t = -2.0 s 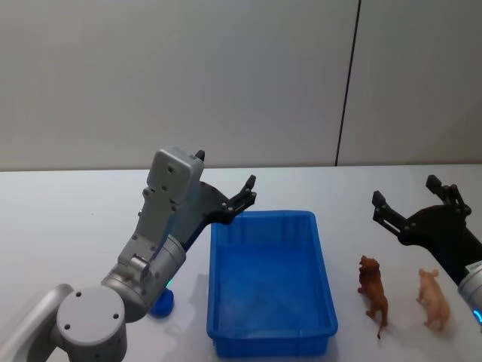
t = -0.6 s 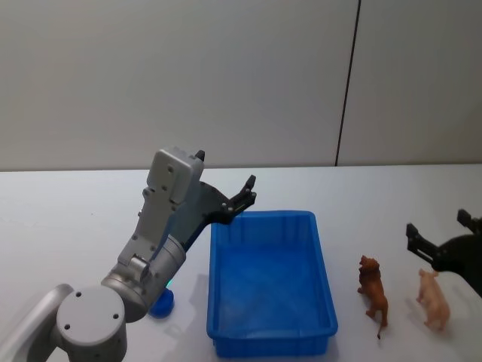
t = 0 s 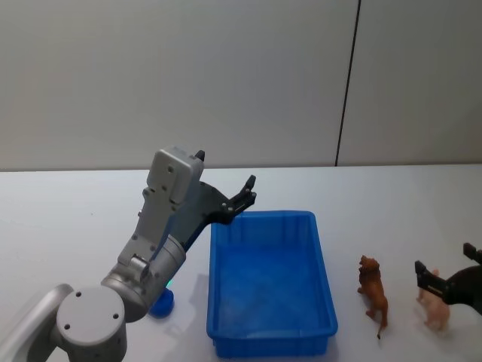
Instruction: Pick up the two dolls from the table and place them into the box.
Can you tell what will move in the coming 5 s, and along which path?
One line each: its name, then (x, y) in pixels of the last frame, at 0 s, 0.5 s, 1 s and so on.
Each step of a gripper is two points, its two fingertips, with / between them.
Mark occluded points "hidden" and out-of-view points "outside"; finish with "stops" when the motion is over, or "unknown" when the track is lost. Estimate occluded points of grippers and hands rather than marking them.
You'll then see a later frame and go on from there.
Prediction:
pink toy pig: (434, 300) (434, 300) (433, 299) (429, 292) (411, 260) (393, 228) (353, 221) (302, 235) (267, 270) (246, 291) (246, 291)
robot's right gripper: (418, 269)/(463, 251) (416, 294)/(459, 276) (411, 310)/(453, 292) (416, 312)/(438, 302) (416, 289)/(433, 282) (395, 243)/(411, 235) (338, 223)/(354, 213) (298, 243)/(317, 227) (302, 241)/(338, 215) (343, 244)/(381, 222) (371, 277)/(410, 255)

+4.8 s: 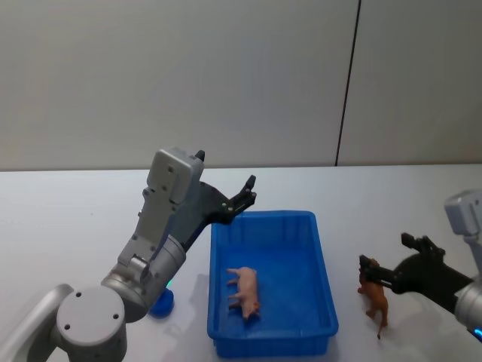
brown toy lion: (373, 290) (373, 290) (373, 290) (376, 285) (373, 271) (339, 238) (308, 232) (280, 297) (257, 302) stops
robot's left gripper: (202, 152)/(250, 177) (202, 152)/(250, 177) (202, 152)/(250, 177) (202, 152)/(250, 177) (202, 152)/(250, 177) (202, 152)/(250, 177) (202, 152)/(250, 177) (202, 152)/(250, 177) (202, 152)/(250, 177) (201, 154)/(249, 179) (172, 183)/(221, 204)
robot's right gripper: (364, 263)/(402, 241) (374, 295)/(412, 273) (368, 311)/(402, 291) (372, 302)/(390, 291) (374, 285)/(385, 279) (351, 246)/(362, 239) (308, 231)/(318, 222) (287, 245)/(313, 222) (315, 238)/(352, 211) (346, 235)/(384, 212) (357, 235)/(395, 212)

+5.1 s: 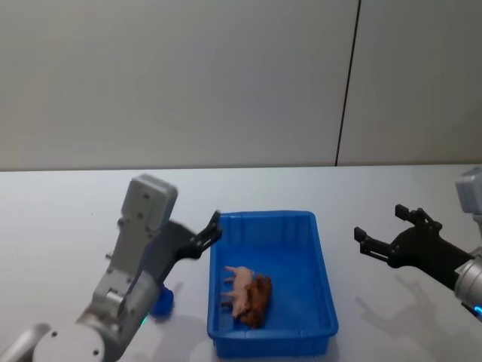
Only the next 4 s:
blue round toy: (159, 299) (159, 299) (159, 299) (159, 299) (158, 298) (160, 294) (170, 276) (197, 249) (227, 225)
robot's left gripper: (164, 195)/(214, 214) (144, 243)/(192, 261) (138, 272)/(182, 290) (137, 284)/(178, 303) (138, 285)/(176, 305) (147, 287)/(171, 301) (154, 281)/(174, 293) (193, 236)/(210, 248) (237, 206)/(262, 226)

